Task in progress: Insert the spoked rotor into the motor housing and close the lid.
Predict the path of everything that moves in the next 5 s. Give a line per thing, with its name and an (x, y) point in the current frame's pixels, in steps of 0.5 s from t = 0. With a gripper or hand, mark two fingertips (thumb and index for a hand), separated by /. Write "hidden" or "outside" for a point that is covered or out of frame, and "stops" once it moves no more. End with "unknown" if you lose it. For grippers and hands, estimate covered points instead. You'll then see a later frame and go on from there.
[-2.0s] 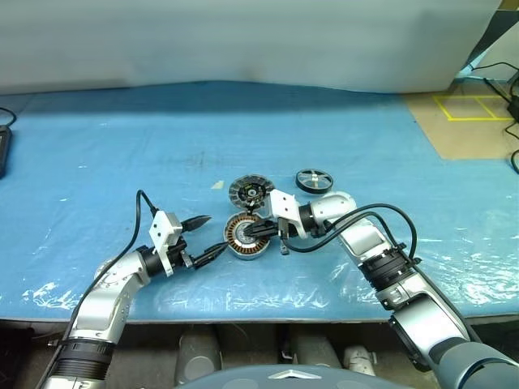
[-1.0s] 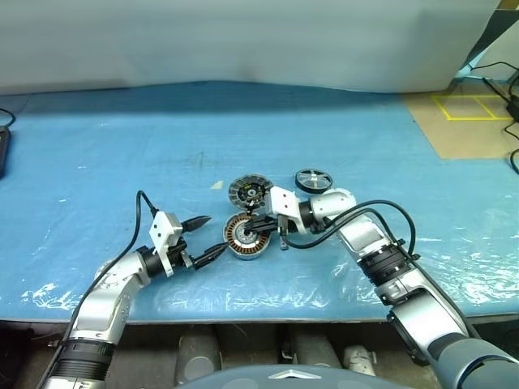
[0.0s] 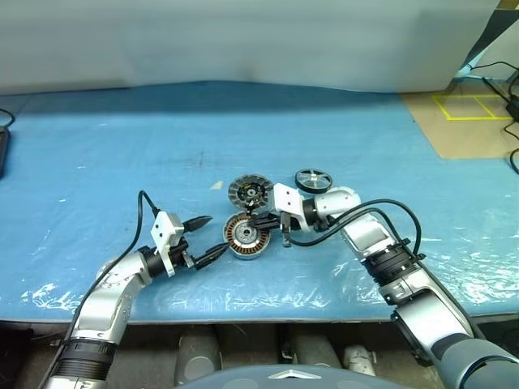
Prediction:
right gripper: (247, 221)/(248, 225) (242, 223)/(243, 227) (243, 223)/(244, 227) (247, 224)/(248, 228) (248, 229)/(248, 233) (243, 233)/(243, 237) (255, 230)/(256, 235) (251, 233)/(253, 238) (247, 235)/(248, 239) stops

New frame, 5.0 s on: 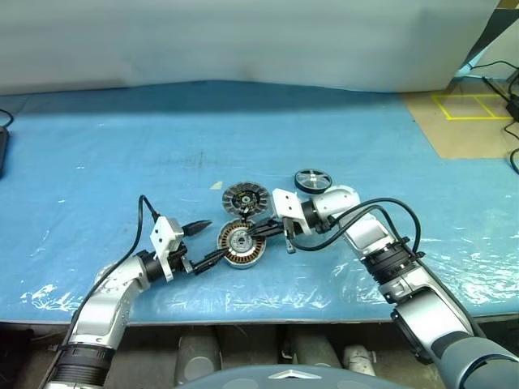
left gripper: (212, 222)/(230, 248) (205, 224)/(222, 252) (204, 229)/(220, 259) (214, 243)/(216, 248) (220, 245)/(221, 250) (221, 244)/(223, 249) stops
right gripper: (246, 231)/(247, 236) (249, 231)/(251, 236) (249, 231)/(251, 236) (250, 229)/(251, 234) (247, 217)/(248, 222) (255, 226)/(256, 231) (253, 228)/(255, 233) (251, 231)/(253, 236) (247, 233)/(249, 238) stops

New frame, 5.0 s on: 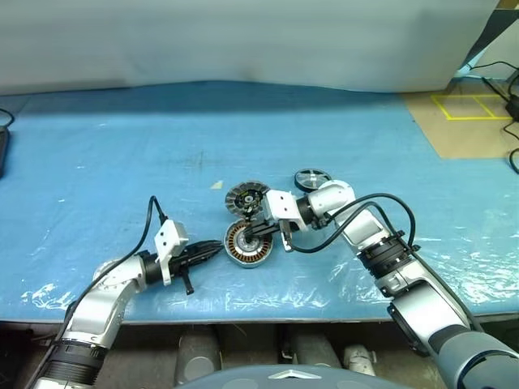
right gripper: (243, 232)/(246, 237) (243, 224)/(246, 230) (249, 228)/(251, 233) (249, 231)/(251, 235) (249, 237)/(252, 242) (251, 238)/(254, 243) (253, 239)/(255, 243) (252, 239)/(255, 244) (251, 238)/(253, 243) stops

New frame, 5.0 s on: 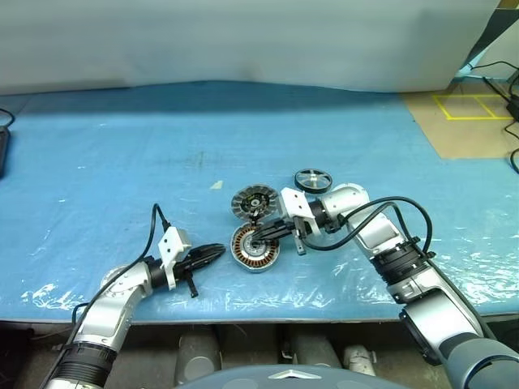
left gripper: (224, 245)/(225, 250) (221, 237)/(224, 241) (226, 228)/(229, 233) (233, 230)/(234, 235) (237, 233)/(238, 238) (236, 232)/(238, 236) (235, 228)/(237, 233) stops
right gripper: (251, 235)/(253, 240) (251, 242)/(253, 246) (264, 222)/(266, 226) (306, 201)/(306, 204) (328, 156)/(324, 165) (326, 166)/(322, 175) (325, 167)/(321, 176) (323, 166)/(319, 175) (323, 166)/(318, 178) (325, 163)/(319, 181) (325, 163)/(319, 180)

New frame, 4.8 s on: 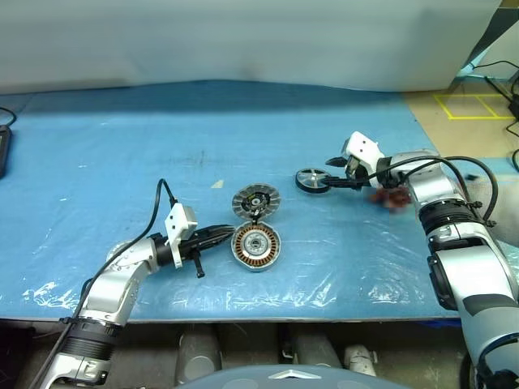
spoked rotor: (314, 182) (311, 182) (312, 181) (313, 181) (314, 183) (314, 184) (317, 183) (308, 211) (285, 231) (270, 235) (268, 235)
left gripper: (234, 226)/(235, 231) (234, 226)/(235, 231) (234, 227)/(236, 232) (235, 228)/(237, 233) (235, 230)/(236, 235) (234, 230)/(236, 235) (234, 231)/(235, 236) (234, 234)/(236, 238) (234, 237)/(236, 242) stops
right gripper: (325, 163)/(319, 181) (325, 162)/(318, 179) (322, 160)/(314, 176) (318, 158)/(310, 174) (315, 167)/(308, 185) (316, 172)/(308, 189) (320, 175)/(315, 188) (310, 201)/(311, 217) (286, 220)/(291, 238) (271, 223)/(276, 240) (268, 222)/(274, 240)
human hand: (391, 211)/(370, 198) (347, 191)/(326, 169) (437, 213)/(431, 199) (508, 230)/(514, 223) (508, 230)/(514, 223) (508, 230)/(514, 223) (510, 231)/(516, 225) (513, 233)/(517, 227) outside outside outside

